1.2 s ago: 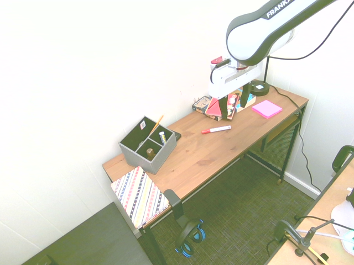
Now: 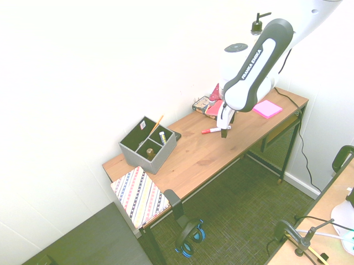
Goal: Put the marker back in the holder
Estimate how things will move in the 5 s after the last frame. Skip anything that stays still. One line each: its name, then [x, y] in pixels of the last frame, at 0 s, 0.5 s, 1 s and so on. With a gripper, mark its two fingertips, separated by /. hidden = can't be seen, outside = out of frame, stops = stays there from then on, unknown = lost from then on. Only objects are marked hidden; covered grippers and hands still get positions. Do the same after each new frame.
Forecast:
white marker with red cap: [216, 130] [216, 130] [216, 130] [217, 130] [217, 129] [217, 129] [205, 118] [181, 121] [167, 130] [165, 135] [165, 139]
robot gripper: [224, 137]/[232, 123] [222, 137]/[227, 123] [220, 137]/[222, 123] [220, 136]/[221, 125] [219, 134]/[220, 126] [219, 132]/[220, 127] [206, 121]/[209, 117] [179, 123]/[184, 119] [164, 132]/[170, 129] [161, 137]/[167, 135] [160, 137]/[170, 136]

